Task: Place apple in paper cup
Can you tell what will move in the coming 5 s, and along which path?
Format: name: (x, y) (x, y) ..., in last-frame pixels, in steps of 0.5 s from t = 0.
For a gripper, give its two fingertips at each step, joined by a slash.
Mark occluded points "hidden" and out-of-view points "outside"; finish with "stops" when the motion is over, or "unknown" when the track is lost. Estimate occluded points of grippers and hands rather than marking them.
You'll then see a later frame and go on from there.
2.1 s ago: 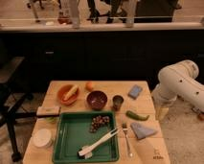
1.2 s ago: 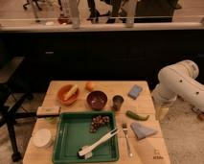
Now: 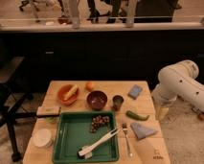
robot's right gripper: (157, 119)/(151, 96) (157, 119)/(151, 96) (157, 119)/(151, 96) (157, 119)/(151, 96) (149, 110)/(146, 89) (140, 97)/(141, 80) (130, 95)/(136, 79) (130, 95)/(135, 79) (126, 95)/(131, 79) (112, 93)/(116, 75) (108, 90)/(111, 73)

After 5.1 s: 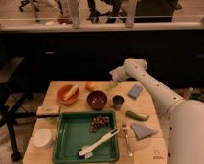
robot's right gripper: (106, 89)/(109, 73) (102, 90)/(105, 74) (101, 90)/(105, 74) (101, 89)/(104, 73) (97, 87)/(100, 70) (94, 87)/(96, 72) (93, 90)/(95, 76) (91, 91)/(93, 77) (90, 90)/(92, 77) (90, 87)/(90, 82) (91, 84)/(92, 83)

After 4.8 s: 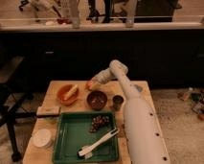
red-orange apple: (91, 85) (91, 83) (89, 82) (87, 83) (86, 86) (85, 90) (84, 94) (83, 94) (69, 97) (62, 100) (54, 109)
robot's right gripper: (91, 85)/(91, 84) (92, 83)/(92, 82) (90, 81)/(90, 80) (87, 82)/(87, 81) (86, 85)/(86, 84) (86, 90)/(86, 89) (84, 93)/(84, 92) (83, 94)/(83, 93) (71, 97)/(70, 95) (63, 100)/(62, 99) (55, 106)/(54, 105)

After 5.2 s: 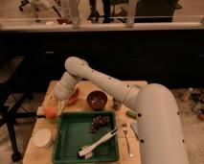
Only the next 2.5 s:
red-orange apple: (50, 113) (48, 116) (46, 118) (41, 121) (37, 125) (36, 128)
robot's right gripper: (51, 111)/(50, 110) (48, 116)/(47, 115) (48, 116)/(47, 115) (41, 120)/(39, 119) (36, 125)/(34, 124) (37, 129)/(36, 129)

